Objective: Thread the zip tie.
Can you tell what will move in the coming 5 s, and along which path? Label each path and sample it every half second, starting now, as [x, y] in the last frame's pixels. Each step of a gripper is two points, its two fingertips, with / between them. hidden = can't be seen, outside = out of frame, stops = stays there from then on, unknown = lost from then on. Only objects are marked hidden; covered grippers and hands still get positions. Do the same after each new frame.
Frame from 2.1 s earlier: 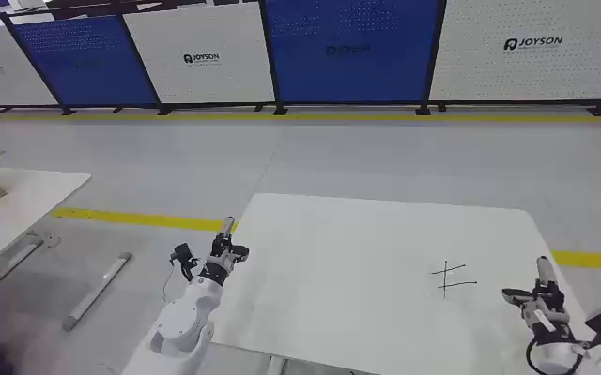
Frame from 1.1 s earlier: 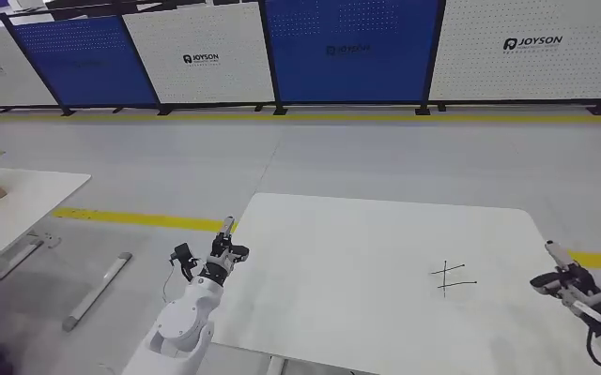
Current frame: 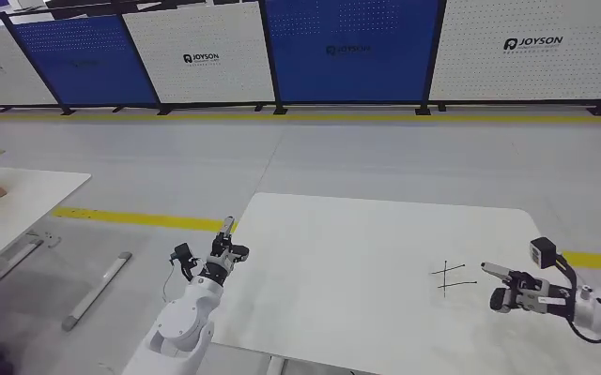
robot's right gripper: [483, 264]/[490, 300] [473, 277]/[490, 312] [477, 271]/[492, 305] [467, 258]/[486, 290] [466, 261]/[484, 293] [465, 265]/[484, 294] [465, 273]/[477, 290] [465, 274]/[474, 287] [470, 278]/[470, 278] [475, 274]/[475, 274] [475, 276]/[475, 276]

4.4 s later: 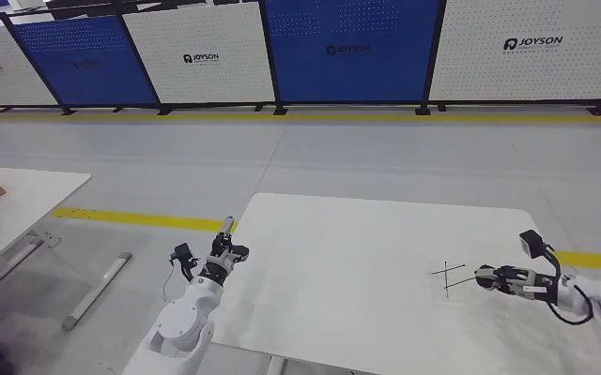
black zip tie: [463, 281] [459, 281] [452, 279] [444, 277] [444, 277] [442, 278] [429, 280] [421, 281] [421, 281] [421, 264] [409, 257]
robot's left gripper: [241, 246]/[230, 215] [241, 246]/[230, 215] [241, 246]/[230, 215] [241, 244]/[231, 215] [240, 231]/[237, 222] [251, 238]/[240, 210] [279, 244]/[280, 220] [279, 244]/[280, 220] [322, 273]/[342, 266] [327, 279]/[351, 272] [343, 287]/[357, 276]
robot's right gripper: [474, 273]/[474, 273] [477, 276]/[477, 276] [457, 269]/[457, 270] [457, 269]/[457, 270] [457, 269]/[457, 270] [457, 269]/[457, 270] [456, 266]/[456, 267] [435, 273]/[435, 273] [435, 273]/[435, 273] [439, 258]/[439, 258] [417, 259]/[417, 259]

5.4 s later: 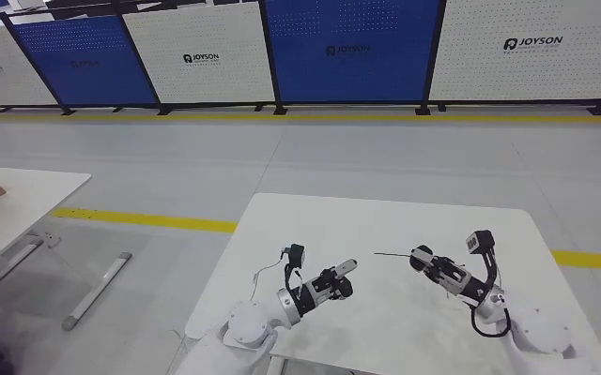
black zip tie: [397, 255] [381, 260] [376, 262] [374, 262] [375, 262] [376, 262] [376, 262] [376, 262] [375, 262] [375, 262] [368, 259]
robot's left gripper: [349, 281]/[355, 260] [360, 285]/[365, 256] [369, 281]/[371, 249] [368, 271]/[368, 239] [366, 266]/[365, 240] [364, 267]/[366, 245] [372, 260]/[374, 250] [375, 262]/[377, 250] [377, 256]/[377, 254] stops
robot's right gripper: [410, 251]/[410, 251] [396, 255]/[396, 255] [386, 258]/[386, 258] [386, 258]/[386, 258] [387, 258]/[387, 258] [388, 257]/[388, 257] [388, 257]/[388, 257] [388, 257]/[388, 257] [388, 257]/[388, 257] [388, 257]/[388, 257] [404, 249]/[399, 263]

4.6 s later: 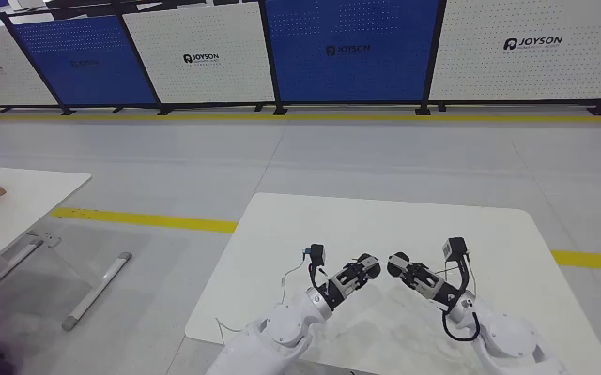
black zip tie: [375, 262] [366, 258] [356, 249] [338, 237] [322, 229] [324, 232] [328, 237] [334, 251] [337, 256] [336, 242] [335, 238]
robot's left gripper: [377, 256]/[377, 256] [371, 252]/[371, 251] [361, 253]/[361, 253] [345, 228]/[345, 228] [322, 218]/[322, 218] [317, 223]/[317, 223] [339, 233]/[339, 232] [340, 250]/[340, 250] [338, 255]/[338, 255] [343, 228]/[343, 228] [333, 229]/[333, 229]
robot's right gripper: [388, 257]/[388, 257] [413, 247]/[405, 264] [426, 248]/[412, 268] stops

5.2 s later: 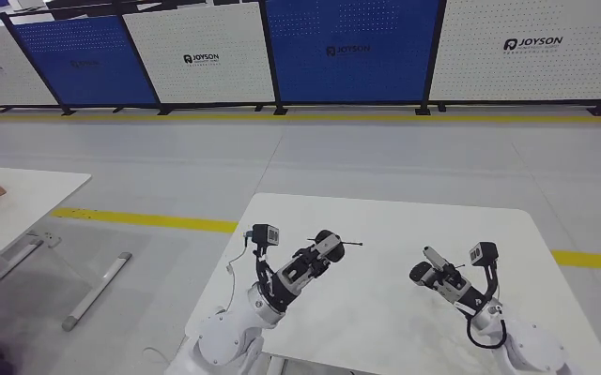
black zip tie: [335, 241] [342, 262] [343, 259] [352, 243] [359, 265] [359, 271] [356, 269] [351, 265] stops
robot's left gripper: [339, 233]/[339, 233] [347, 257]/[347, 257] [347, 258]/[347, 258] [352, 229]/[352, 229] [362, 254]/[362, 254] [364, 264]/[364, 264] [359, 259]/[360, 259] stops
robot's right gripper: [426, 248]/[412, 268] [426, 248]/[412, 268] [426, 248]/[412, 268] [426, 248]/[412, 268] [426, 248]/[412, 268] [426, 248]/[412, 268] [426, 248]/[412, 268] [426, 248]/[413, 266] [421, 259]/[445, 276] [424, 252]/[448, 272] [428, 266]/[466, 276]

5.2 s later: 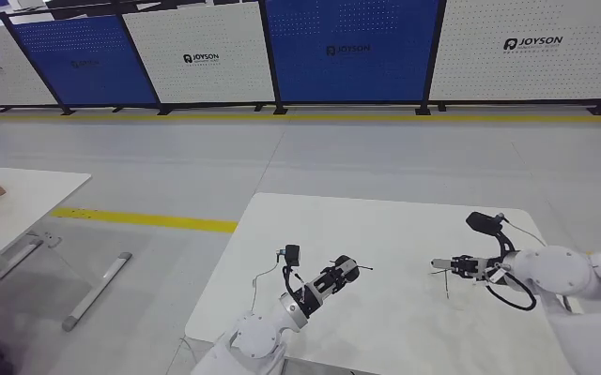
robot's right gripper: [432, 263]/[476, 275] [427, 268]/[473, 275] [420, 264]/[464, 272] [418, 266]/[462, 275] [420, 267]/[462, 274] [432, 276]/[459, 281] [434, 279]/[455, 284] [435, 280]/[451, 285] [436, 281]/[449, 285] [443, 281]/[444, 282] [442, 278]/[443, 278]

